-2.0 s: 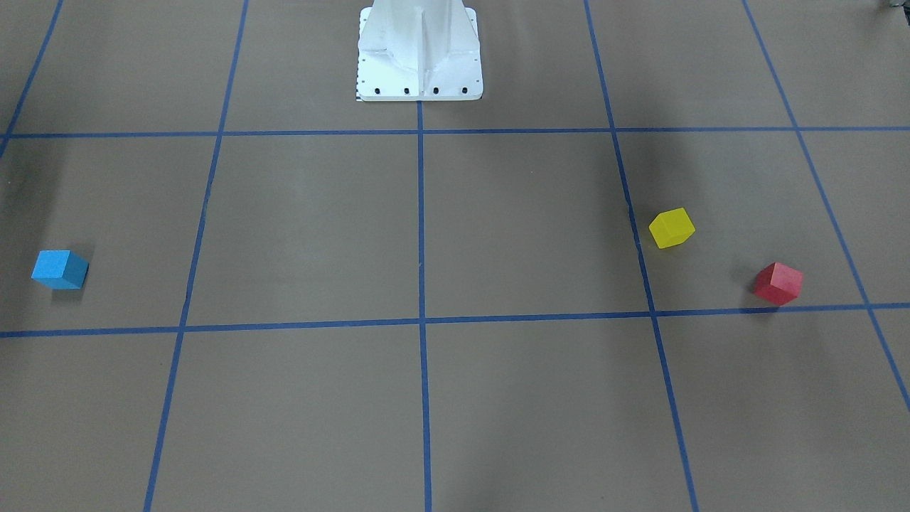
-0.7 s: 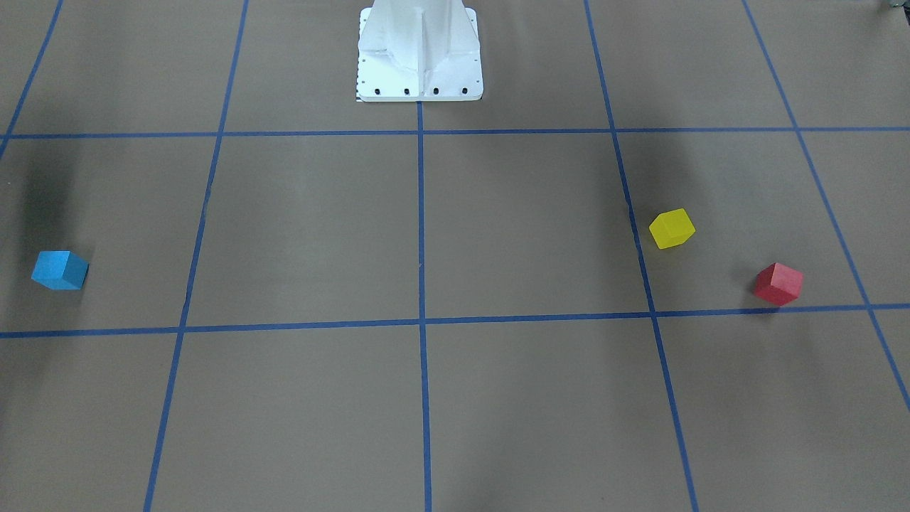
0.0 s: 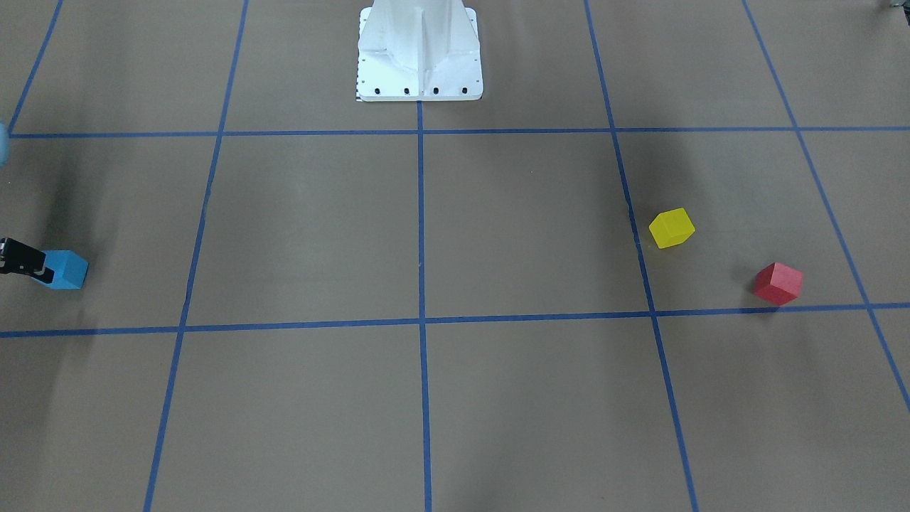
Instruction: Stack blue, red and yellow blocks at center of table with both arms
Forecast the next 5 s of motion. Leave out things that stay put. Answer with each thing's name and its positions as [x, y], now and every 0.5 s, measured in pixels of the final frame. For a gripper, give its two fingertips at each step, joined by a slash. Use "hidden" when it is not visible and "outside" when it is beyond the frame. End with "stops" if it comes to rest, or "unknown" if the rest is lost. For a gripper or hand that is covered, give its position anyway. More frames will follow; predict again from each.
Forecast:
blue block: [60, 270] [57, 269] [57, 268] [55, 267] [53, 266] [107, 266] [228, 266] [348, 266] [409, 267] [413, 268] [416, 270]
robot's right gripper: [49, 279]/outside [68, 266]/[17, 272] [79, 259]/[28, 265] [70, 254]/[36, 256] [64, 254]/[33, 256] [85, 251]/[53, 254] [247, 251]/[210, 254] [403, 259]/[371, 262] [431, 259]/[402, 261] [436, 262]/[407, 263] [446, 260]/[394, 263]

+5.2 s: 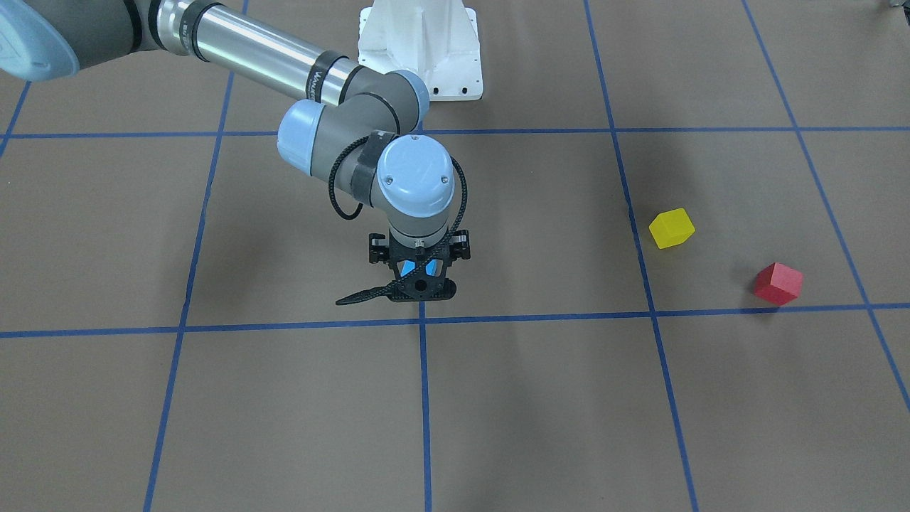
robot's left gripper: outside [878, 218]/[827, 222] [844, 243]/[793, 240] [792, 265]/[742, 247] [800, 272]/[752, 249] [819, 277]/[769, 255] [819, 288]/[769, 267] [816, 287]/[766, 268] [815, 285]/[766, 267] [812, 285]/[763, 267] [806, 284]/[757, 266]
robot's right gripper: [441, 264]/[386, 267] [370, 282]/[310, 285] [329, 297]/[268, 300] [290, 310]/[227, 316] [283, 313]/[220, 320] [284, 313]/[221, 319] [284, 313]/[221, 319] [275, 315]/[213, 321] [271, 316]/[209, 323] stops

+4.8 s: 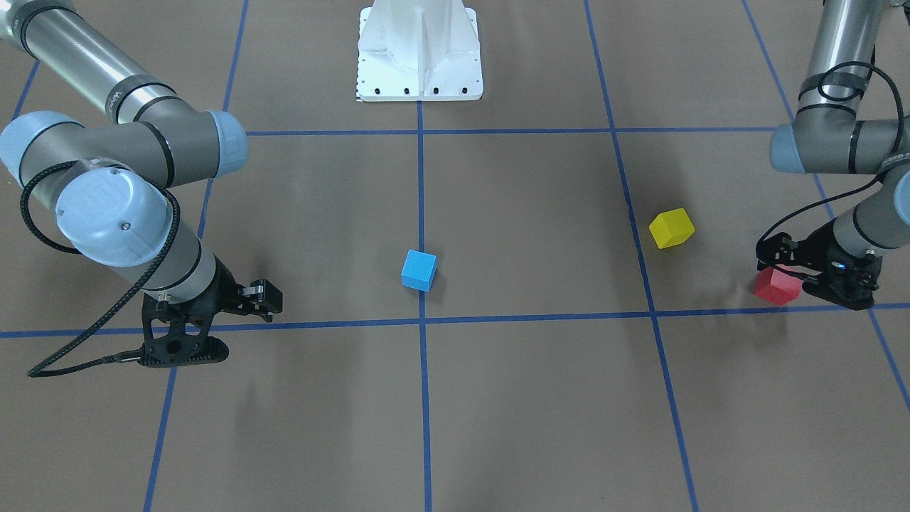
red block: [778, 283] [777, 283] [776, 283] [769, 282] [745, 281] [670, 276] [536, 253] [437, 241] [423, 255] [419, 259] [418, 260]
robot's left gripper: [809, 284]/[760, 267] [800, 282]/[752, 264] [793, 279]/[746, 262] [779, 278]/[749, 267] [771, 278]/[742, 267] [691, 270]/[657, 264] [508, 238]/[474, 235] [452, 240]/[420, 233] [442, 253]/[412, 242] stops
robot's right gripper: [268, 316]/[206, 322] [266, 316]/[204, 322] [265, 316]/[204, 321] [266, 315]/[204, 321] [266, 315]/[204, 321] [231, 324]/[168, 327] [129, 331]/[62, 337] [101, 331]/[33, 335] stops

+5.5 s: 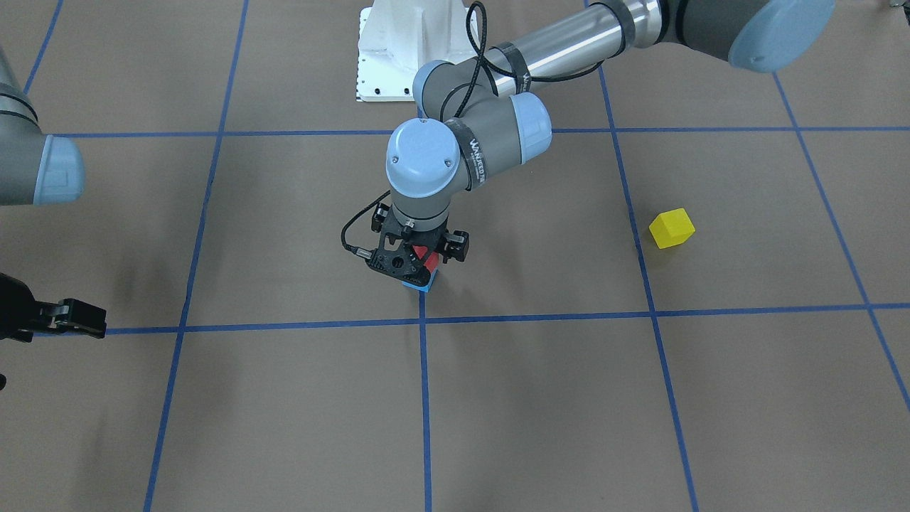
robot's left gripper: [442, 258]/[396, 241] [444, 260]/[394, 243] [507, 236]/[450, 221] [648, 198]/[593, 195] [689, 199]/[642, 211] [691, 216]/[647, 229] [701, 218]/[655, 229] [699, 224]/[654, 234] [695, 232]/[653, 241] [687, 226]/[646, 234] [680, 226]/[650, 231]

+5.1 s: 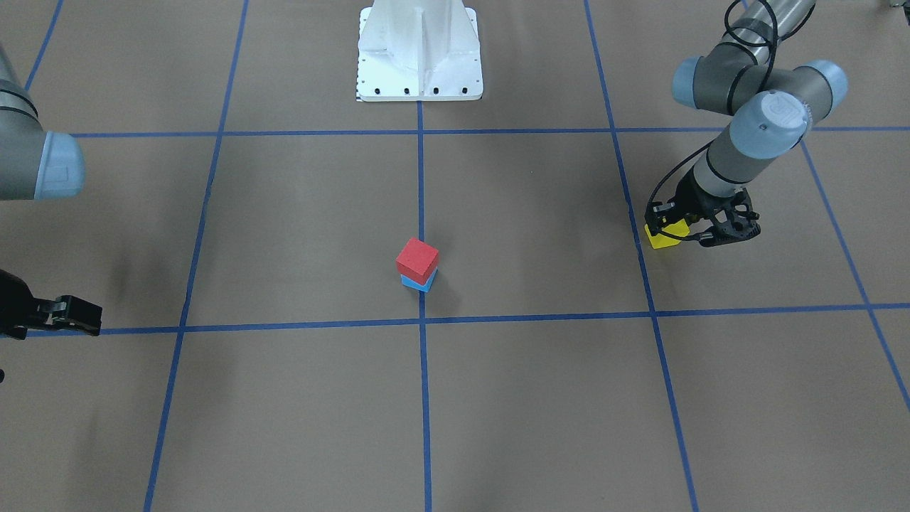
yellow block: [667, 229] [605, 224] [543, 223] [472, 250] [424, 247] [411, 244] stops
robot's left gripper: [676, 225]/[651, 229] [637, 208]/[609, 212] [533, 233]/[499, 232] [463, 261]/[429, 253] [439, 253]/[410, 239] [424, 249]/[396, 235] [426, 252]/[399, 238] [431, 254]/[403, 240] [431, 255]/[404, 241] [429, 257]/[400, 244] [438, 260]/[389, 238]

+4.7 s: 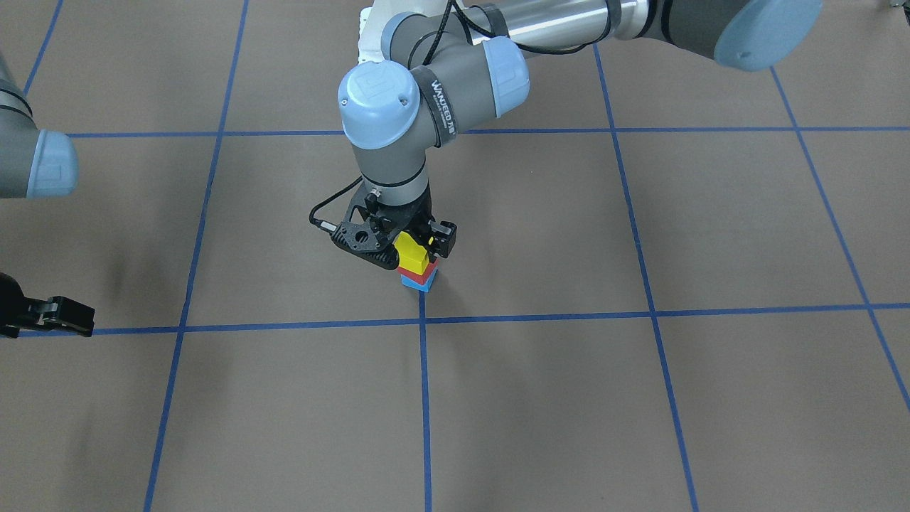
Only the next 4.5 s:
robot's left gripper: [430, 258]/[395, 242] [439, 260]/[390, 238] [438, 234]/[383, 213] [576, 227]/[513, 212] [798, 248]/[733, 244] outside/[896, 229] outside outside outside outside
robot's right gripper: [88, 330]/[19, 331] [87, 330]/[19, 332] [83, 331]/[14, 333] [69, 326]/outside [48, 326]/outside outside outside outside outside outside

